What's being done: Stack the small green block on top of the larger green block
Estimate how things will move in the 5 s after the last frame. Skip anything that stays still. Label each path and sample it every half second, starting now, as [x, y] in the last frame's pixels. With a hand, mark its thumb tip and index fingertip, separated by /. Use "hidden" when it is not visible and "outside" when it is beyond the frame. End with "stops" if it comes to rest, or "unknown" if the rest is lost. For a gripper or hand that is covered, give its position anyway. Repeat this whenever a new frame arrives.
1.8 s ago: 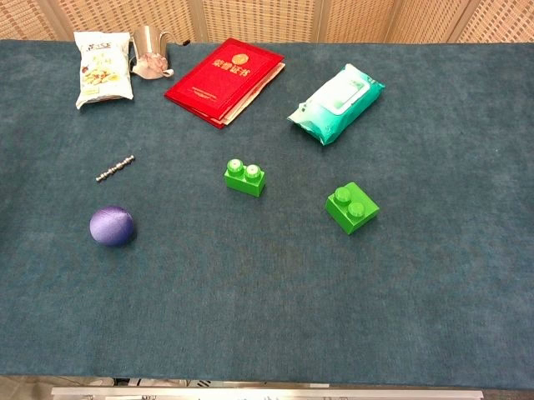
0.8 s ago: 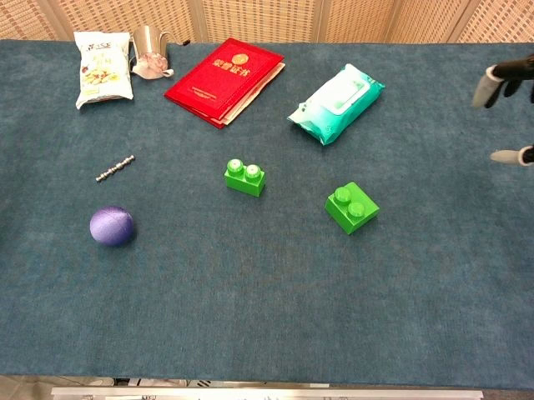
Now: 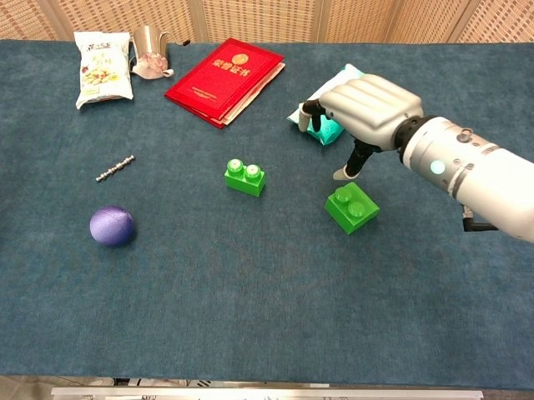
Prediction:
small green block: [244, 177] [244, 177] [244, 177] [244, 178] [245, 187] [245, 189] [247, 186] [253, 173] [293, 174] [353, 175] [402, 188]
robot hand: [335, 176]/[302, 129] [290, 193]/[245, 132] [270, 196]/[229, 143] [255, 212]/[214, 170] [258, 211]/[219, 175] [259, 206]/[226, 175] [256, 197]/[235, 173] [260, 181]/[243, 161] [304, 181]/[282, 162] [365, 183]/[342, 163] [413, 194]/[391, 175]

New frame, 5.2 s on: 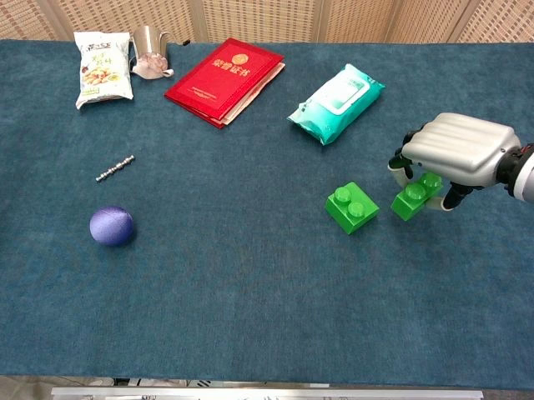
small green block: [416, 197] [406, 203] [383, 191] [359, 167] [354, 151] [352, 158] [344, 168] [338, 173] [335, 178] [332, 181] [330, 184]
larger green block: [352, 208] [350, 206] [342, 199] [326, 189] stops
robot hand: [427, 202]/[405, 184] [416, 209]/[395, 192] [392, 197]/[373, 180] [367, 174]/[350, 156] [363, 159]/[345, 139] [360, 168]/[344, 145] [352, 178]/[336, 155] [347, 182]/[330, 160] [344, 186]/[327, 165] [342, 188]/[325, 167] [341, 189]/[322, 169]

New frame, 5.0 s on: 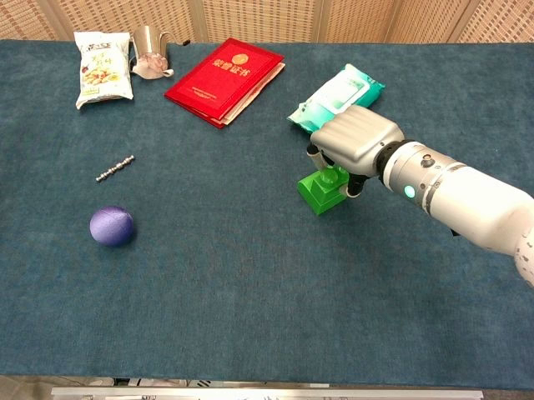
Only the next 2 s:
robot hand: [341, 189]/[322, 169] [340, 192]/[320, 172] [342, 195]/[287, 131] [387, 139]/[353, 79] [526, 129]/[512, 78]

